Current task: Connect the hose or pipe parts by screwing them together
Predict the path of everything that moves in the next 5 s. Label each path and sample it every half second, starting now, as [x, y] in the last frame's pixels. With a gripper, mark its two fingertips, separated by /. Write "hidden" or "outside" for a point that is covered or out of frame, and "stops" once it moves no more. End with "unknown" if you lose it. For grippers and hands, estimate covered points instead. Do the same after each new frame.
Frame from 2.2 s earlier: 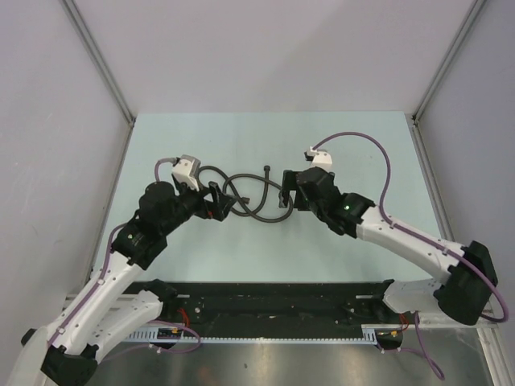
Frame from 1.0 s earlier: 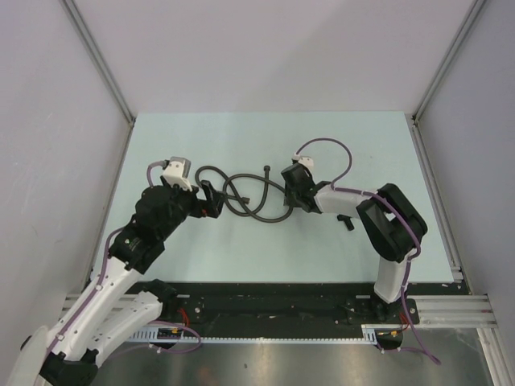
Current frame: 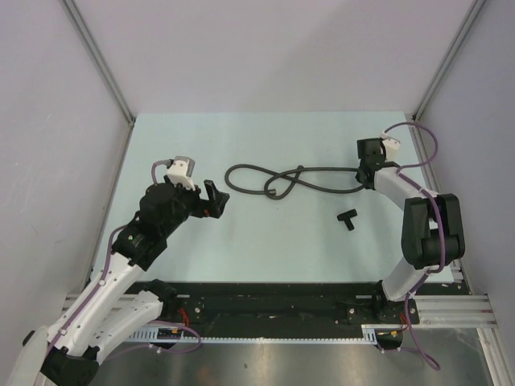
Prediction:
black T-shaped pipe fitting: [348, 219] [348, 219] [348, 219] [345, 219] [325, 221] [291, 232] [291, 232] [291, 232] [291, 231] [290, 229] [275, 224]
robot's left gripper: [201, 189]/[227, 193] [202, 190]/[228, 195] [203, 191]/[229, 196] [203, 191]/[229, 195] [203, 191]/[229, 195] [203, 191]/[229, 196] [203, 191]/[229, 195] [204, 192]/[230, 197] [204, 191]/[229, 197] [202, 192]/[228, 196] [223, 205]/[242, 208]
robot's right gripper: [367, 179]/[371, 181] [353, 183]/[368, 190] [343, 205]/[358, 212] [341, 211]/[354, 218] [317, 212]/[326, 215] [276, 221]/[294, 222] [285, 217]/[298, 206] [295, 237]/[300, 221] [296, 239]/[300, 224] [295, 233]/[296, 230] [278, 229]/[279, 225]

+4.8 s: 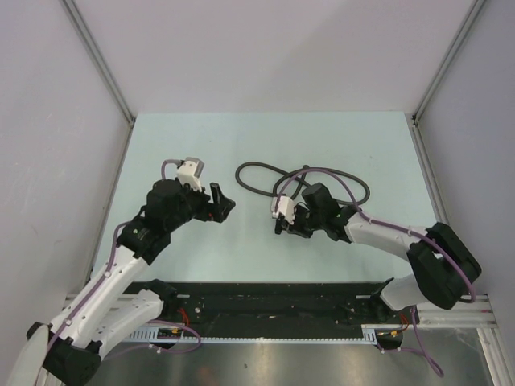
black T-shaped pipe fitting: [283, 226] [263, 221] [258, 219] [257, 218] [235, 205] [218, 201] [212, 202] stops
robot's left gripper: [210, 197]/[233, 201] [241, 214]/[254, 216] [250, 218]/[259, 218] [256, 219]/[258, 219] [233, 201]/[235, 201] [209, 198]/[212, 198] stops
robot's right gripper: [288, 230]/[289, 226] [268, 227]/[268, 222] [263, 225]/[264, 220] [261, 225]/[262, 220] [261, 208]/[268, 198] [282, 174]/[289, 175] [269, 189]/[278, 189] [287, 188]/[287, 188] [305, 199]/[309, 198] [290, 192]/[302, 189] [278, 194]/[290, 190]

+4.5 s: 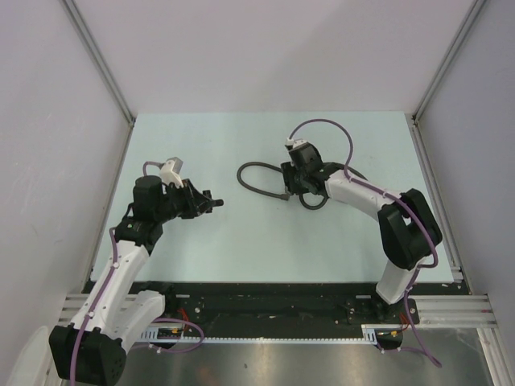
dark flexible hose: [304, 185] [305, 186] [305, 187] [307, 190] [307, 195] [307, 197] [307, 200] [307, 201] stops
black T-shaped pipe fitting: [212, 202] [212, 202] [212, 202] [212, 202] [212, 204] [217, 206] [227, 208] [240, 216] [246, 214] [247, 209] [247, 206]
robot's left gripper: [209, 201]/[213, 201] [209, 201]/[212, 201] [209, 201]/[212, 201] [209, 201]/[213, 201] [209, 204]/[213, 203] [209, 204]/[213, 203] [215, 205]/[218, 204] [243, 216]/[246, 215] [244, 213]/[247, 212] [245, 207]/[248, 206] [245, 205]/[249, 204]
robot's right gripper: [287, 190]/[300, 188] [278, 195]/[290, 190] [270, 208]/[278, 204] [273, 224]/[277, 222] [267, 245]/[273, 243] [271, 250]/[275, 248] [270, 257]/[275, 255] [269, 258]/[274, 256] [273, 262]/[279, 259] [274, 266]/[279, 264] [280, 269]/[282, 268]

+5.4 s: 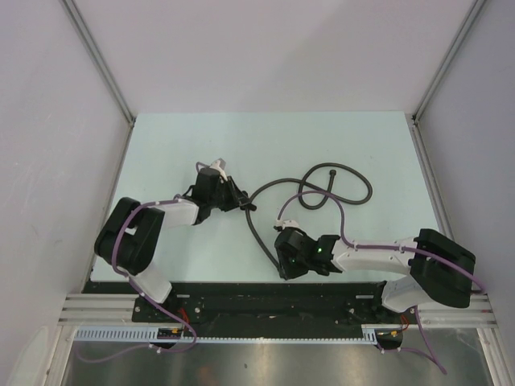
dark flexible hose: [309, 204] [309, 206] [305, 205] [300, 204] [299, 203] [299, 203] [299, 203] [299, 203] [299, 203] [299, 200] [302, 192]
black T-shaped pipe fitting: [247, 204] [248, 200] [255, 182] [254, 152] [212, 172] [196, 196] [191, 209] [192, 210] [192, 210] [191, 209] [193, 200]
robot's left gripper: [246, 203]/[249, 202] [246, 200]/[250, 198] [254, 183]/[257, 181] [259, 153]/[262, 151] [206, 163]/[210, 162] [186, 207]/[190, 204] [189, 209]/[192, 207] [190, 209]/[194, 206] [190, 209]/[194, 207] [189, 208]/[193, 206] [188, 202]/[191, 200]
robot's right gripper: [282, 275]/[287, 273] [281, 279]/[286, 278] [258, 277]/[263, 277] [221, 273]/[231, 270] [240, 249]/[240, 235] [237, 258]/[230, 246] [232, 264]/[223, 254] [227, 268]/[218, 259] [218, 268]/[210, 262] [215, 265]/[212, 261] [230, 220]/[230, 215]

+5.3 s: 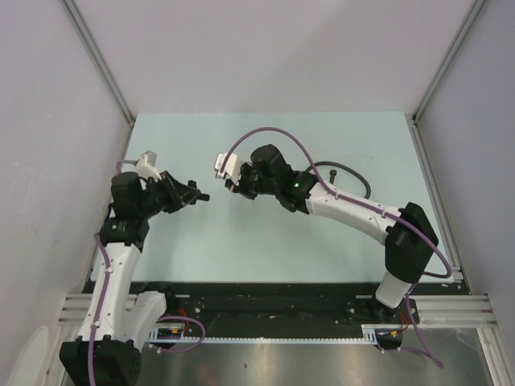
dark flexible hose: [304, 187] [304, 188] [303, 190] [304, 190] [304, 191] [305, 191] [306, 191] [308, 191] [311, 192] stops
black T-shaped pipe fitting: [196, 194] [208, 191] [219, 190] [220, 191] [222, 193] [224, 195] [228, 197] [233, 199] [238, 201] [242, 206] [248, 214]
robot's left gripper: [195, 192]/[198, 191] [209, 185]/[211, 184] [220, 189]/[222, 187] [221, 190]/[223, 188] [223, 192]/[225, 190] [226, 195]/[229, 193] [229, 197]/[231, 195] [236, 200]/[238, 199] [240, 201]/[242, 201] [244, 207]/[246, 209] [249, 211]/[250, 213]
robot's right gripper: [230, 188]/[231, 183] [242, 198]/[244, 193] [238, 197]/[240, 191] [239, 202]/[241, 197] [239, 204]/[241, 199] [241, 205]/[243, 200] [243, 207]/[245, 202] [249, 211]/[251, 206] [252, 215]/[253, 209] [255, 220]/[256, 215] [259, 225]/[259, 220]

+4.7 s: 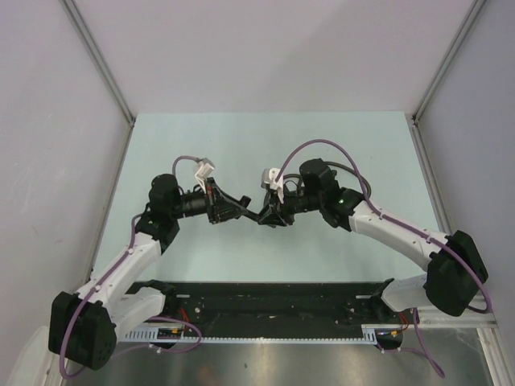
black T-shaped pipe fitting: [245, 208] [251, 219] [254, 224] [253, 225] [252, 224] [251, 220] [248, 212] [236, 192] stops
robot's left gripper: [247, 208]/[248, 210] [253, 219]/[253, 223] [255, 223]/[255, 227] [252, 222]/[252, 227] [253, 227]/[252, 232] [253, 222]/[253, 227] [248, 210]/[249, 214] [236, 190]/[239, 192] [237, 195]/[240, 194] stops
robot's right gripper: [257, 221]/[258, 216] [259, 233]/[258, 229] [261, 237]/[261, 233] [261, 235]/[260, 230] [261, 237]/[260, 233] [263, 234]/[262, 228] [269, 213]/[273, 199] [264, 228]/[277, 200] [253, 223]/[266, 199] [247, 212]/[254, 200] [248, 204]/[250, 198]

